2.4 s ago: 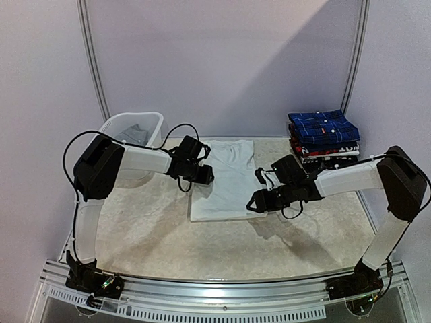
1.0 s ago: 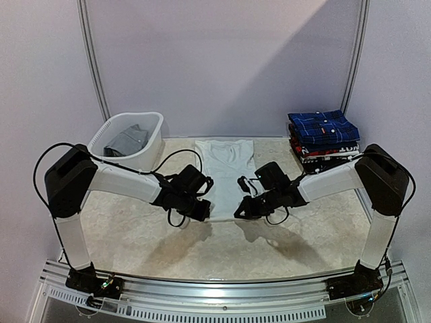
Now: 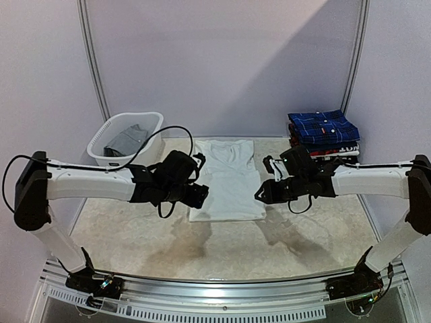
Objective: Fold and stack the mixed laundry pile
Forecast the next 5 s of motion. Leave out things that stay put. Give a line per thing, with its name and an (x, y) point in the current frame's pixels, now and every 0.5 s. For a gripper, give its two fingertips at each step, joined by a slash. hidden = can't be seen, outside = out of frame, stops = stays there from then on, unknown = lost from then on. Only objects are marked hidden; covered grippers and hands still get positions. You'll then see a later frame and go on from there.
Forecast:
white shirt: (226, 182) (226, 182) (226, 182) (226, 182) (226, 182) (226, 182) (225, 185) (226, 187) (227, 189) (229, 190) (227, 186)
robot's left gripper: (188, 186)/(207, 195) (180, 203)/(197, 209) (178, 217)/(193, 219) (181, 218)/(193, 218) (188, 218)/(196, 217) (191, 219)/(195, 219) (192, 223)/(192, 223) (191, 223)/(191, 223) (188, 213)/(188, 213) (190, 197)/(190, 197) (186, 172)/(186, 172)
robot's right gripper: (256, 197)/(262, 197) (258, 210)/(271, 211) (258, 217)/(267, 218) (258, 215)/(262, 216) (258, 216)/(260, 216) (259, 216)/(260, 216) (261, 217)/(262, 217) (267, 216)/(267, 216) (275, 201)/(275, 202) (276, 181)/(277, 181) (269, 160)/(270, 160)

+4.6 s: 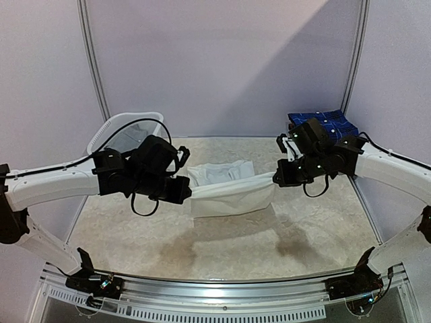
white shirt: (229, 190) (227, 184) (226, 178) stops
robot's left gripper: (190, 193)/(190, 193) (185, 170)/(185, 170) (186, 160)/(186, 160) (185, 159)/(185, 159) (188, 162)/(188, 162) (180, 162)/(189, 161) (183, 156)/(195, 156) (198, 164)/(203, 164) (190, 161)/(194, 161) (192, 154)/(200, 155) (225, 173)/(232, 174)
robot's right gripper: (275, 179)/(275, 179) (267, 158)/(268, 158) (262, 147)/(262, 147) (255, 147)/(256, 147) (253, 151)/(254, 151) (247, 146)/(258, 147) (256, 146)/(266, 147) (243, 169)/(249, 169) (250, 190)/(255, 190) (253, 164)/(258, 165) (241, 154)/(245, 156)

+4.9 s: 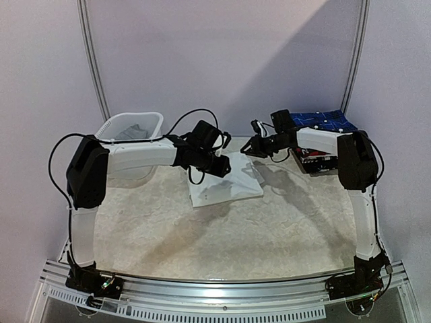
white shirt: (224, 179) (224, 179) (227, 181) (227, 181) (227, 181) (227, 181) (227, 181) (228, 182) (231, 184) stops
robot's left gripper: (222, 168)/(229, 170) (230, 191)/(235, 193) (214, 201)/(220, 204) (219, 188)/(233, 205) (243, 191)/(248, 212) (253, 197)/(255, 211) (259, 202)/(259, 203) (256, 204)/(256, 205) (255, 206)/(255, 206) (257, 202)/(257, 202) (258, 202)/(258, 202)
robot's right gripper: (241, 151)/(246, 153) (243, 166)/(248, 168) (252, 177)/(257, 179) (261, 170)/(275, 175) (274, 184)/(291, 190) (284, 186)/(300, 196) (284, 185)/(298, 195) (277, 182)/(290, 196) (263, 181)/(274, 194) (257, 182)/(265, 192) (256, 182)/(263, 191)

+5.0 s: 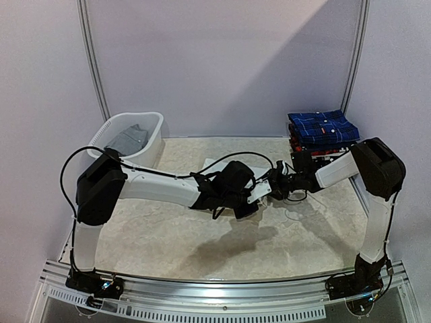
white shirt: (231, 187) (232, 189) (233, 190) (240, 190) (252, 187) (266, 180) (278, 162) (286, 140) (296, 131) (306, 121) (315, 115)
robot's left gripper: (258, 202)/(258, 202) (261, 201)/(261, 201) (259, 196)/(267, 215) (233, 191)/(247, 215) (200, 197)/(218, 218) (189, 192)/(209, 212) (189, 192)/(210, 212) (190, 192)/(210, 212) (192, 193)/(211, 213) (193, 195)/(212, 215) (194, 197)/(213, 216)
robot's right gripper: (256, 182)/(263, 191) (257, 185)/(261, 191) (259, 186)/(260, 187) (266, 184)/(267, 184) (273, 172)/(274, 172) (285, 160)/(286, 160) (289, 139)/(290, 139) (290, 119)/(292, 119) (297, 102)/(298, 101) (311, 92)/(313, 92) (329, 89)/(330, 88)

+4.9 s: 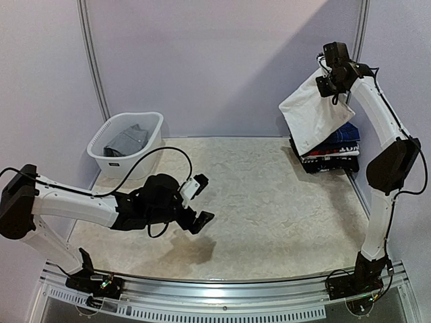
white shirt: (315, 114) (318, 120) (321, 121) (324, 121) (323, 124) stops
robot's left gripper: (194, 197)/(213, 216) (195, 197)/(213, 217) (195, 199)/(214, 218) (196, 201)/(214, 220) (197, 200)/(216, 219) (198, 200)/(216, 219) (197, 200)/(216, 219) (197, 200)/(216, 219) (190, 195)/(211, 212) (175, 186)/(199, 202) (165, 179)/(190, 194)
robot's right gripper: (328, 87)/(330, 87) (335, 96)/(336, 95) (340, 101)/(341, 101) (347, 104)/(348, 104) (342, 100)/(357, 101) (330, 88)/(343, 90) (334, 112)/(344, 116) (339, 120)/(349, 124) (336, 100)/(350, 105) (311, 96)/(328, 100) (290, 118)/(313, 120)

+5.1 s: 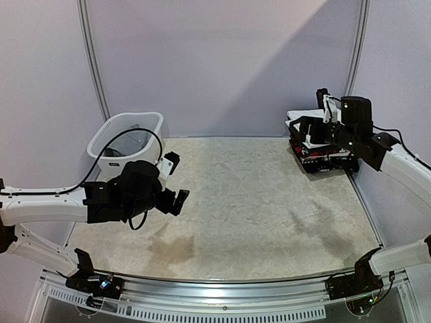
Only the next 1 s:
robot's left gripper: (162, 178)/(188, 193) (148, 173)/(176, 187) (137, 175)/(165, 187)
robot's right gripper: (291, 124)/(313, 126) (303, 157)/(321, 157) (304, 176)/(320, 176)

